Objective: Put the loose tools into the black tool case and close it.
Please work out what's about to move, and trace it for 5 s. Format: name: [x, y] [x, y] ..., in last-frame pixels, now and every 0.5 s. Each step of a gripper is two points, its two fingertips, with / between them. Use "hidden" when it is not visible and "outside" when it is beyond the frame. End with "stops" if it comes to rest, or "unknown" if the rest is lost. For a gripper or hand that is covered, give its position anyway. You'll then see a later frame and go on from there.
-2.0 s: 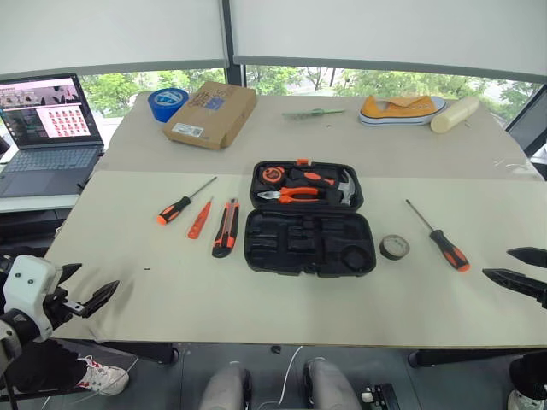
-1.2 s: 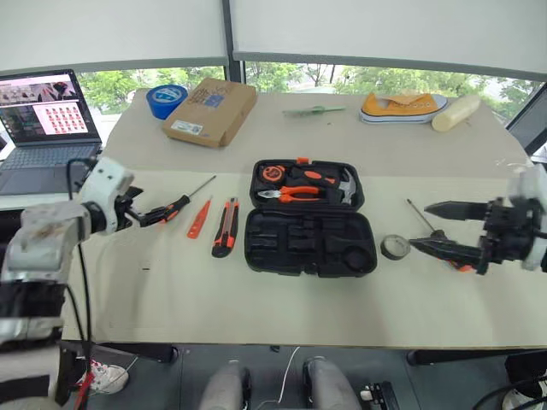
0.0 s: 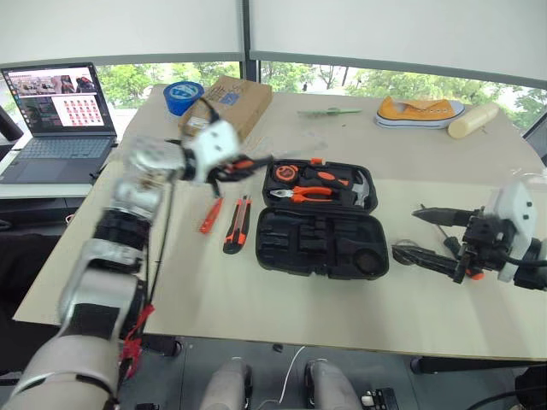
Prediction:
black and orange screwdriver: [267, 160] [301, 209] [303, 214] stops
black and orange screwdriver: [443, 241] [443, 241] [443, 241] [443, 241] [443, 241] [443, 241] [443, 241] [443, 241] [441, 241] [381, 207] [330, 223]
left gripper: [261, 157]/[265, 164] [295, 206]/[295, 213] [297, 210]/[297, 218] [301, 208]/[301, 220] [306, 214]/[306, 220] [293, 213]/[294, 224] [250, 194]/[256, 230] [253, 207]/[261, 245] [245, 203]/[256, 243] stops
right gripper: [411, 214]/[391, 247] [432, 216]/[406, 247] [432, 218]/[405, 247] [428, 220]/[402, 249] [420, 217]/[395, 247] [429, 220]/[402, 248] [480, 233]/[449, 251] [457, 239]/[428, 251] [454, 246]/[438, 251] [392, 208]/[384, 220] [341, 212]/[339, 231]

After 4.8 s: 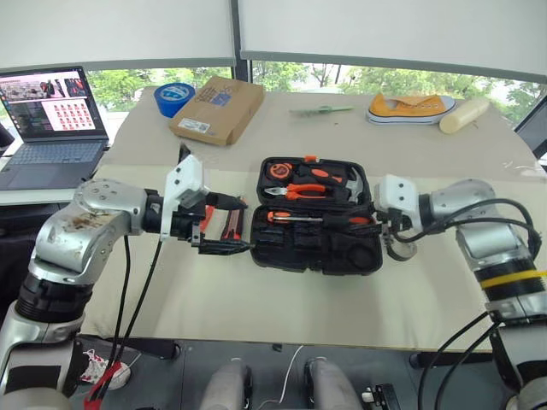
orange voltage tester pen: [202, 218] [202, 218] [202, 218] [202, 218] [202, 218] [202, 218] [202, 218] [202, 218] [196, 213] [223, 210] [282, 222]
left gripper: [249, 206]/[256, 246] [249, 204]/[256, 244] [249, 203]/[256, 242] [248, 201]/[255, 241] [235, 202]/[244, 239] [146, 243]/[171, 266] [150, 221]/[179, 237] [181, 200]/[205, 213] [194, 203]/[208, 213] [225, 204]/[231, 211] [283, 217]/[284, 227]
right gripper: [340, 214]/[340, 229] [341, 208]/[338, 234] [334, 210]/[329, 231] [321, 220]/[318, 224] [320, 218]/[318, 225] [340, 214]/[336, 228] [344, 205]/[338, 234] [342, 200]/[332, 238] [347, 204]/[333, 241] [364, 218]/[347, 254] [373, 230]/[353, 263]

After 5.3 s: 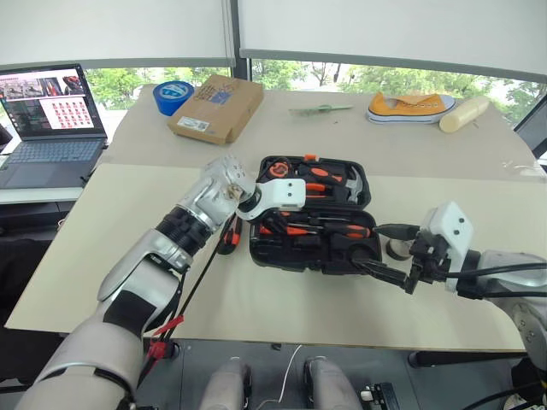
left gripper: [286, 226]/[285, 235] [292, 227]/[290, 239] [288, 222]/[286, 240] [285, 221]/[284, 226] [286, 226]/[285, 231] [284, 228]/[284, 232] [278, 225]/[277, 229] [233, 219]/[239, 226] [133, 242]/[164, 259] [205, 216]/[229, 232] [219, 226]/[240, 235]
right gripper: [372, 229]/[351, 261] [374, 228]/[352, 258] [375, 226]/[353, 256] [374, 223]/[352, 253] [374, 224]/[351, 254] [371, 224]/[349, 253] [366, 222]/[346, 251] [354, 215]/[337, 247] [334, 217]/[324, 253] [334, 220]/[321, 257] [335, 223]/[320, 259]

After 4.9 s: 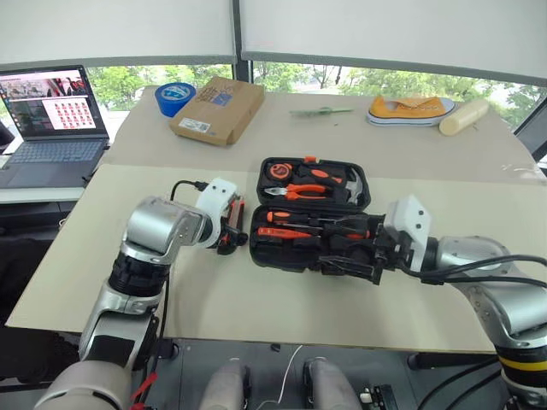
orange and black utility knife: [232, 225] [210, 208] [280, 214] [302, 244] [301, 250] [302, 252] stops
left gripper: [224, 230]/[246, 239] [201, 213]/[214, 220] [262, 211]/[263, 231] [283, 237]/[280, 254] [284, 241]/[281, 255] [286, 240]/[284, 250] [289, 239]/[287, 244] [293, 241]/[292, 246] [297, 241]/[295, 246] [301, 243]/[299, 248] [298, 238]/[297, 243]
right gripper: [333, 222]/[318, 259] [342, 226]/[329, 262] [364, 239]/[351, 275] [372, 242]/[356, 277] [373, 241]/[355, 275] [372, 240]/[354, 274] [372, 238]/[353, 272] [372, 239]/[353, 272] [372, 239]/[354, 272] [373, 239]/[354, 272] [386, 243]/[365, 274]

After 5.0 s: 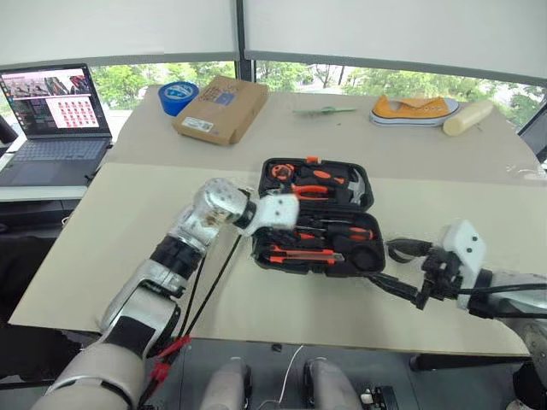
black and orange screwdriver: [301, 218] [301, 218] [301, 218] [301, 218] [301, 218] [301, 218] [301, 218] [301, 218] [303, 220] [305, 242] [303, 249]
black and orange screwdriver: [332, 230] [332, 230] [332, 230] [332, 230] [332, 230] [332, 230] [332, 230] [332, 230] [333, 232] [337, 255] [336, 260]
orange voltage tester pen: [285, 234] [285, 234] [285, 234] [285, 234] [285, 234] [285, 234] [285, 234] [285, 234] [286, 237] [288, 260] [287, 267]
orange and black utility knife: [302, 255] [300, 255] [300, 255] [300, 255] [300, 255] [300, 255] [300, 255] [300, 255] [301, 256] [304, 283] [303, 291]
black electrical tape roll: [401, 249] [401, 249] [402, 249] [404, 247] [387, 239] [366, 254] [364, 257] [364, 257] [365, 259] [372, 284] [372, 290]
black tool case: [316, 218] [316, 218] [316, 218] [316, 218] [316, 218] [316, 218] [316, 218] [316, 218] [317, 220] [320, 242] [319, 248]
left gripper: [298, 238]/[297, 243] [231, 214]/[232, 251] [240, 218]/[245, 258] [242, 215]/[248, 256] [244, 219]/[250, 261] [244, 221]/[249, 262] [242, 222]/[245, 253] [240, 227]/[239, 231] [252, 230]/[252, 233] [251, 255]/[251, 259] [253, 243]/[253, 247]
right gripper: [386, 243]/[365, 274] [474, 266]/[447, 290] [417, 244]/[399, 267] [395, 247]/[385, 257] [378, 240]/[373, 246] [358, 251]/[351, 268] [363, 242]/[355, 264] [382, 220]/[382, 224] [377, 223]/[377, 226] [385, 257]/[385, 261] [383, 243]/[381, 247]

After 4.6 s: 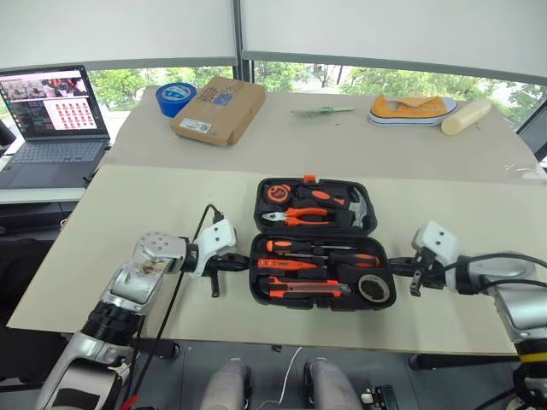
black and orange screwdriver: [304, 247] [303, 249] [302, 251] [303, 250] [304, 248] [304, 238] [303, 235] [298, 238] hidden hidden hidden
black and orange screwdriver: [337, 259] [335, 261] [334, 262] [336, 260] [338, 257] [337, 246] [335, 243] [330, 249] hidden hidden hidden
orange voltage tester pen: [288, 265] [287, 268] [285, 271] [288, 269] [290, 267] [291, 256] [290, 254] [282, 255] hidden hidden hidden
orange and black utility knife: [304, 289] [303, 291] [302, 294] [305, 291] [309, 288] [310, 276] [308, 275] [297, 276] hidden hidden hidden
black electrical tape roll: [373, 289] [372, 291] [371, 293] [374, 288] [379, 282] [377, 270] [373, 267] [365, 276] hidden hidden hidden
black tool case: [320, 247] [318, 249] [317, 250] [319, 247] [321, 242] [321, 227] [321, 219] [320, 245] [320, 262] [321, 255] [323, 245]
left gripper: [250, 261]/[250, 265] [254, 238]/[253, 243] [257, 216]/[256, 221] [263, 205]/[263, 210] [260, 200]/[260, 204] [256, 186]/[256, 191] [254, 182]/[254, 187] [245, 216]/[250, 224] [191, 234]/[205, 257] [230, 225]/[235, 235] [272, 220]/[271, 224]
right gripper: [387, 262]/[387, 266] [382, 238]/[380, 242] [376, 214]/[373, 218] [368, 200]/[367, 205] [368, 197]/[367, 201] [373, 185]/[373, 189] [381, 180]/[381, 184] [389, 221]/[385, 227] [414, 325]/[413, 329] [385, 300]/[385, 303] [364, 265]/[364, 268]

